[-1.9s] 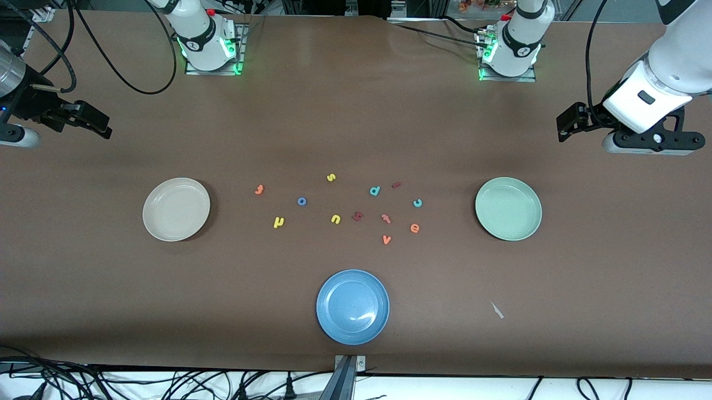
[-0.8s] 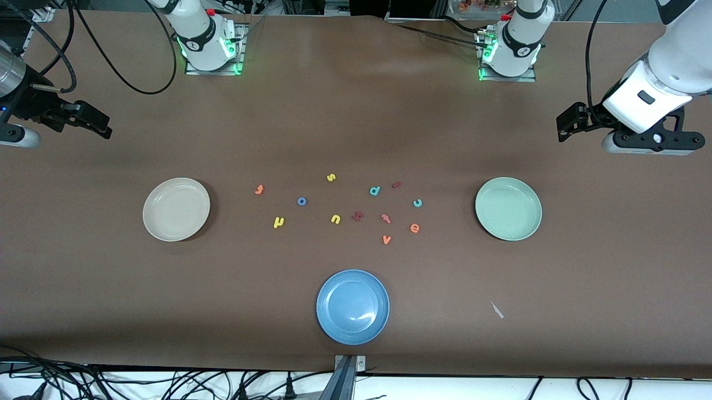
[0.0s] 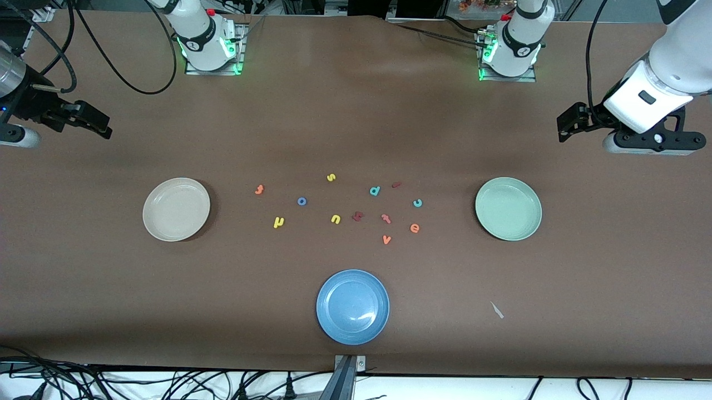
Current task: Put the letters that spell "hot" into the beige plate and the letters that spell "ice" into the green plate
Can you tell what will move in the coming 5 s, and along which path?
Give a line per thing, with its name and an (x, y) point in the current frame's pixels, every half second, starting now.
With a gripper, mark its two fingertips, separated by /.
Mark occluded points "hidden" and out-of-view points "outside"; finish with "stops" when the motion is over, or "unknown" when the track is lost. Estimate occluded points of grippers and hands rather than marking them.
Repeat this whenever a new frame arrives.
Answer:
robot's left gripper: (562, 137)/(607, 139) (562, 137)/(607, 139) (562, 137)/(607, 139) (561, 138)/(607, 139) (552, 136)/(596, 139) (525, 166)/(565, 171) (503, 222)/(542, 227) (455, 216)/(490, 223) (431, 211)/(464, 212) (410, 227)/(440, 229) (405, 226)/(431, 236)
robot's right gripper: (65, 129)/(108, 135) (65, 129)/(108, 135) (65, 129)/(108, 135) (65, 129)/(108, 135) (82, 138)/(123, 144) (117, 154)/(155, 157) (202, 183)/(234, 191) (234, 191)/(260, 201) (252, 184)/(275, 195) (252, 187)/(269, 196) (254, 189)/(265, 195)

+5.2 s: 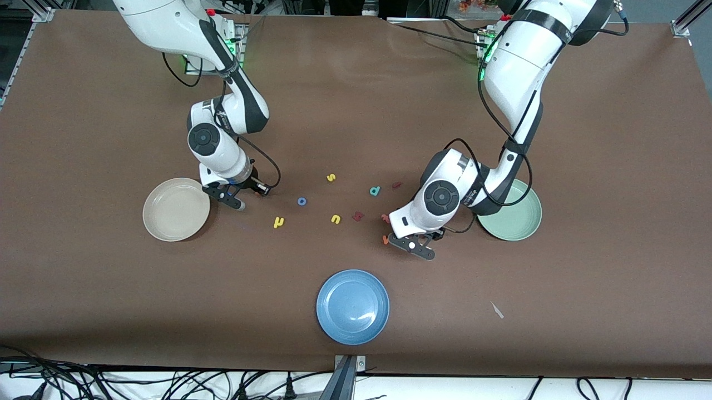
robot's left gripper: (403, 224)/(425, 234) (408, 226)/(424, 233) (410, 226)/(423, 232) (414, 226)/(421, 229) (466, 226)/(473, 229) (507, 217)/(514, 221) (495, 209)/(513, 218) (449, 193)/(478, 205) (415, 190)/(444, 190) (404, 200)/(426, 195) (406, 203)/(424, 196)
robot's right gripper: (255, 190)/(263, 194) (256, 190)/(260, 192) (187, 190)/(192, 192) (171, 201)/(176, 201) (170, 203)/(189, 205) (216, 203)/(238, 214) (253, 209)/(277, 221) (261, 219)/(284, 231) (268, 220)/(286, 229) (273, 221)/(285, 227) (275, 222)/(281, 225)

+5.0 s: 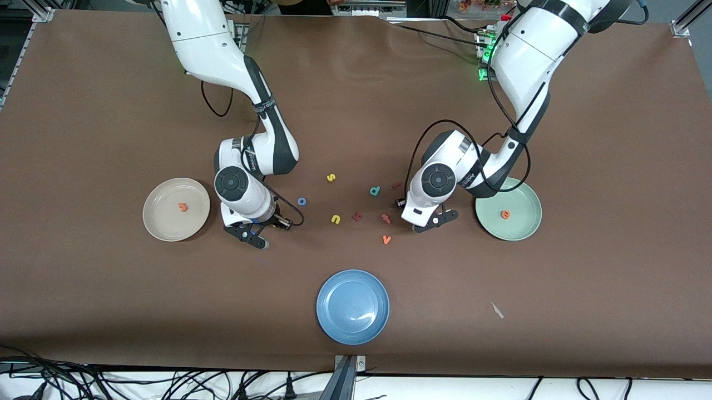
yellow letter h: (278, 222) hidden hidden (194, 211) stops
robot's left gripper: (406, 203)/(424, 196) (408, 203)/(422, 197) (412, 203)/(419, 200) (422, 207)/(429, 203) (459, 204)/(467, 202) (491, 201)/(499, 200) (484, 197)/(491, 197) (479, 198)/(499, 197) (435, 183)/(465, 190) (399, 170)/(424, 185) (388, 167)/(409, 185)
robot's right gripper: (275, 222)/(281, 225) (248, 220)/(256, 224) (195, 210)/(203, 212) (175, 204)/(191, 207) (223, 196)/(250, 207) (265, 187)/(292, 197) (279, 190)/(305, 200) (284, 193)/(310, 203) (290, 194)/(314, 203) (290, 198)/(310, 205) (293, 200)/(307, 205)

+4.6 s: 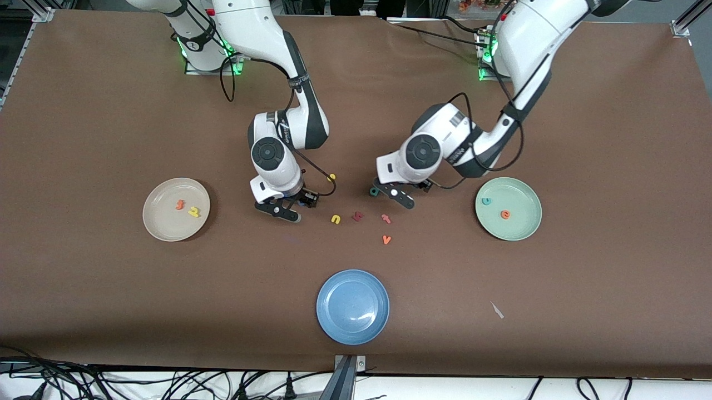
robot's left gripper: (394, 167)/(418, 184) (388, 169)/(407, 186) (392, 175)/(404, 187) (394, 176)/(404, 188) (395, 180)/(402, 187) (397, 184)/(399, 186) (412, 191)/(413, 193) (463, 204)/(465, 206) (502, 198)/(503, 200) (513, 193)/(514, 195) (508, 188)/(514, 203)
robot's right gripper: (291, 199)/(309, 205) (293, 200)/(307, 205) (295, 201)/(306, 205) (297, 202)/(306, 205) (299, 202)/(306, 205) (296, 200)/(304, 203) (237, 198)/(246, 200) (187, 199)/(196, 199) (172, 206)/(190, 206) (178, 205)/(205, 209) (180, 202)/(207, 206)

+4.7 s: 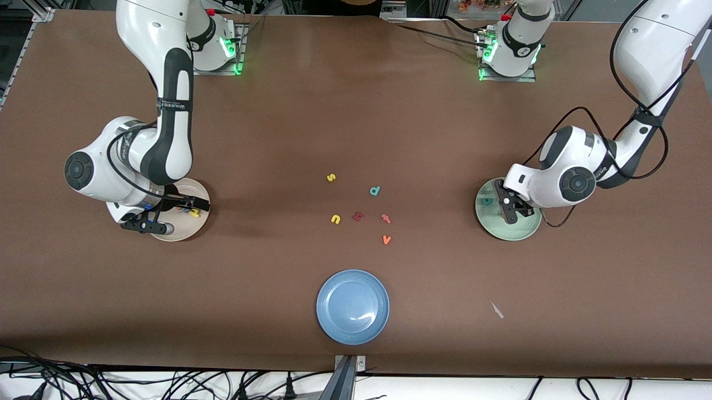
robot's left gripper: (509, 192)/(511, 198) (510, 187)/(518, 206) (521, 177)/(534, 195) (525, 172)/(543, 186) (534, 173)/(554, 187) (533, 174)/(555, 189) (534, 174)/(557, 190) (530, 174)/(560, 193) (533, 177)/(564, 197) (544, 166)/(580, 187) (535, 145)/(574, 166)

